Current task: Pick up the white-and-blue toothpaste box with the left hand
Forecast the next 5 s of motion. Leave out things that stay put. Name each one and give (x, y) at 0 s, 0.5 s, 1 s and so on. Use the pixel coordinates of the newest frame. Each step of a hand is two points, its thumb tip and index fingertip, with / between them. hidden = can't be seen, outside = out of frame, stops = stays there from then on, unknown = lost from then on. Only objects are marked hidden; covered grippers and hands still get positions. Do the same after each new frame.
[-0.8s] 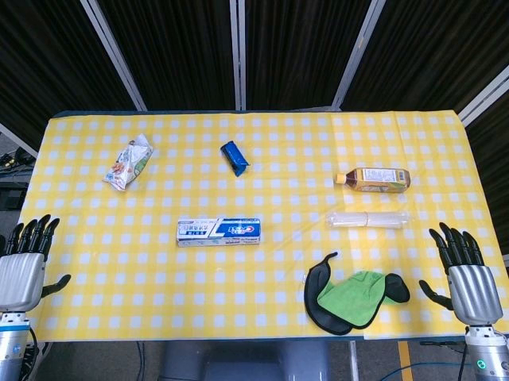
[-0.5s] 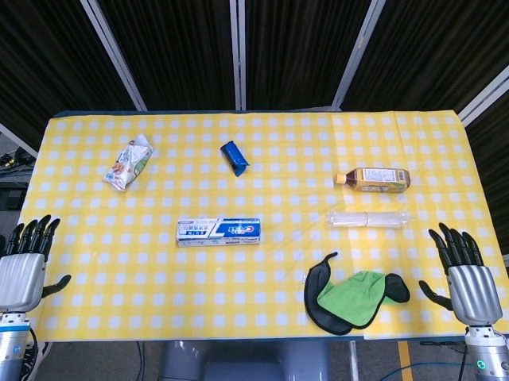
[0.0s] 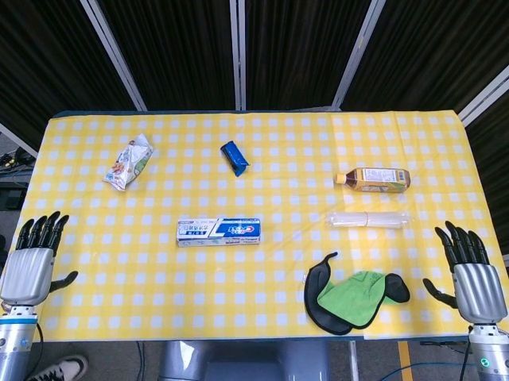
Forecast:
white-and-blue toothpaste box: (218, 232) (218, 232) (218, 232) (218, 232) (217, 233) (216, 235) (214, 216) (233, 196) (243, 181) (247, 184) (240, 196)
blue-and-white toothpaste tube: hidden hidden hidden hidden hidden hidden hidden hidden hidden (210, 169) (191, 170)
left robot hand: (76, 272)/(68, 215) (122, 240)/(127, 185) (175, 237)/(186, 188) (213, 239)/(229, 194) (224, 245)/(239, 207) (225, 247)/(239, 218) (224, 231)/(239, 199) (242, 211)/(250, 179) (245, 195)/(249, 167) (243, 197)/(249, 168) (239, 208)/(246, 181)
right robot hand: (424, 279)/(436, 228) (431, 275)/(446, 223) (442, 271)/(462, 219) (451, 268)/(476, 215) (456, 267)/(484, 214) (459, 267)/(488, 214) (457, 268)/(486, 214) (457, 268)/(485, 215) (453, 269)/(481, 215) stops

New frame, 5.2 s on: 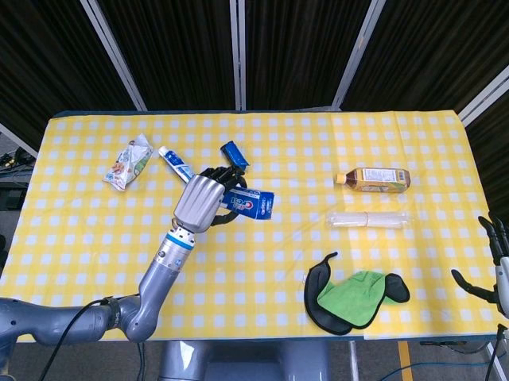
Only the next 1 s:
white-and-blue toothpaste box: (237, 201) (198, 233) (200, 239)
left robot hand: (237, 213)/(245, 186) (196, 244)/(208, 211) (160, 248)/(167, 198)
right robot hand: (452, 270)/(479, 217) (447, 273)/(471, 219) (439, 277)/(457, 223)

